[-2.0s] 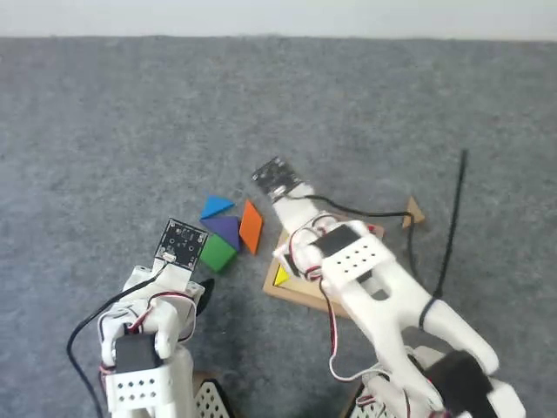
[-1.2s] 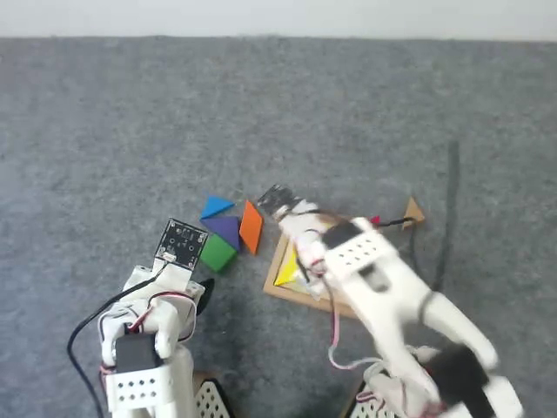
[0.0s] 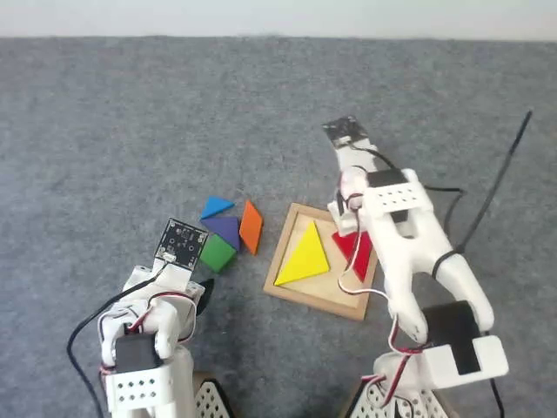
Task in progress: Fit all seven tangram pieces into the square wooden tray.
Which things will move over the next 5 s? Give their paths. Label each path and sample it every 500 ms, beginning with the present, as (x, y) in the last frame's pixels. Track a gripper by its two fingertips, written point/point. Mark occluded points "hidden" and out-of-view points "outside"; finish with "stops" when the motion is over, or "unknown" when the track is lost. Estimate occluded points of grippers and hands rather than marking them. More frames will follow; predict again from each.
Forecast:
red large triangle: (358, 245) (358, 244) (364, 236) (363, 232) (360, 239) (359, 244) (359, 243) (360, 244) (360, 247) (341, 239) (333, 235)
right gripper: (356, 221)/(366, 218) (376, 216)/(385, 214) (372, 210)/(382, 209) (359, 210)/(369, 208) (385, 216)/(394, 215) (397, 229)/(407, 229) (383, 245)/(393, 243) (385, 248)/(395, 246) (397, 253)/(406, 253) (365, 243)/(374, 241) (369, 239)/(378, 236)

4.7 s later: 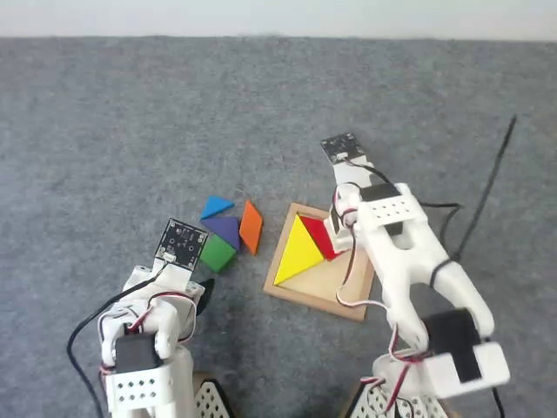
orange parallelogram: (251, 226) (251, 226) (251, 226) (251, 226) (251, 226) (251, 226) (251, 226) (251, 226) (251, 226) (240, 226) (236, 226)
purple medium triangle: (225, 229) (225, 229) (225, 229) (225, 229) (225, 229) (225, 229) (225, 229) (226, 230) (226, 232) (214, 233) (210, 231)
left gripper: (169, 264)/(212, 280) (169, 264)/(212, 280) (169, 264)/(212, 280) (183, 261)/(228, 287) (160, 232)/(198, 252) (156, 211)/(189, 225) (196, 208)/(235, 224) (230, 209)/(272, 226) (237, 220)/(277, 239) (227, 225)/(268, 242) (217, 217)/(250, 229)
right gripper: (352, 239)/(361, 236) (380, 239)/(389, 237) (383, 250)/(393, 249) (383, 255)/(393, 253) (398, 266)/(407, 264) (412, 277)/(421, 276) (418, 285)/(428, 284) (423, 292)/(433, 291) stops

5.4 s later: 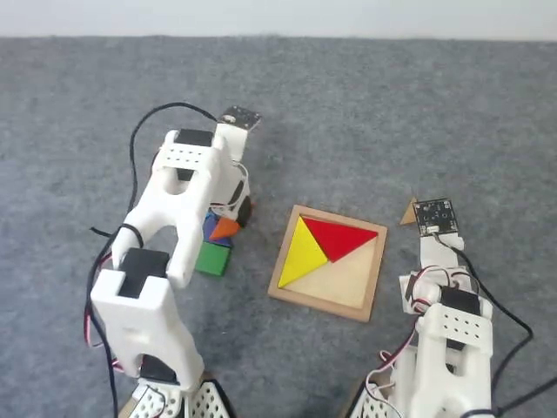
orange parallelogram: (231, 222) (238, 231) (240, 229) (240, 228) hidden (243, 225) (240, 222) (235, 218) (232, 217) (233, 214) (232, 210)
purple medium triangle: (211, 232) (209, 233) (204, 233) (198, 233) hidden hidden (196, 233) stops
left gripper: (211, 215)/(243, 225) (220, 229)/(249, 240) (220, 226)/(254, 237) (229, 225)/(253, 233) (262, 212)/(283, 222) (245, 218)/(272, 230) (230, 222)/(260, 234) (222, 214)/(255, 224) (219, 213)/(258, 225) (220, 212)/(253, 222) (221, 208)/(242, 214)

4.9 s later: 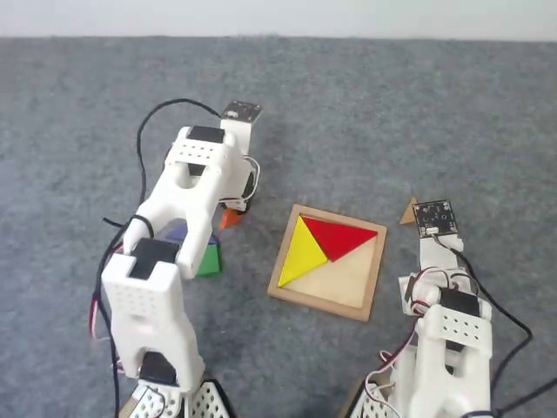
orange parallelogram: (233, 210) (228, 212) (245, 217) (258, 219) stops
left gripper: (222, 207)/(242, 212) (216, 212)/(244, 219) (234, 216)/(258, 226) (248, 220)/(267, 231) (250, 221)/(269, 233) (245, 214)/(265, 224) (234, 199)/(259, 205) (238, 204)/(264, 212) (246, 215)/(272, 226) (246, 218)/(271, 229) (246, 216)/(265, 226)

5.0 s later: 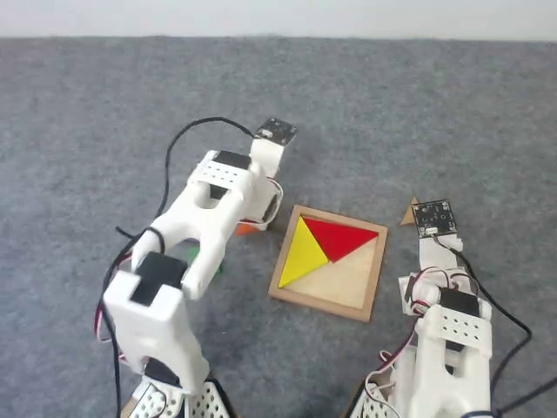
orange parallelogram: (257, 219) hidden hidden hidden hidden hidden (343, 272) (359, 266) (361, 262) stops
left gripper: (246, 216)/(265, 226) (277, 233)/(295, 245) (308, 250)/(325, 264) (323, 260)/(340, 275) (274, 240)/(293, 250) (225, 221)/(246, 226) (196, 209)/(218, 211) (196, 208)/(218, 211) (196, 208)/(218, 211) (197, 206)/(221, 209) (198, 203)/(225, 206)
right gripper: (423, 293)/(433, 293) (432, 295)/(443, 295) (442, 297)/(452, 298) (442, 298)/(453, 298) (408, 294)/(417, 292) (373, 290)/(382, 286) (348, 282)/(357, 276) (351, 266)/(359, 260) (373, 242)/(383, 238) (382, 242)/(393, 238) (376, 262)/(389, 257)

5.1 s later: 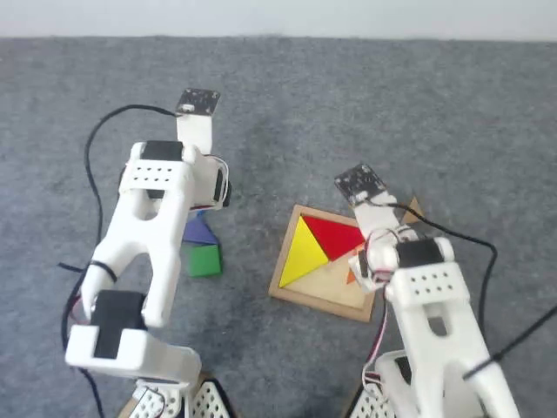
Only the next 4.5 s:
tan small triangle: (413, 213) (413, 213) (414, 211) (416, 209) hidden hidden hidden hidden hidden (340, 242)
left gripper: (198, 202)/(226, 206) (199, 200)/(227, 203) (199, 199)/(227, 202) (199, 199)/(227, 202) (196, 204)/(224, 207) (193, 209)/(221, 213) (190, 214)/(218, 218) stops
right gripper: (375, 266)/(388, 260) (398, 212)/(423, 212) (405, 204)/(428, 205) (407, 207)/(425, 209) (385, 218)/(401, 219) (357, 231)/(371, 230) (335, 242)/(348, 240) (336, 243)/(351, 243) (343, 241)/(365, 241) (369, 237)/(392, 236)

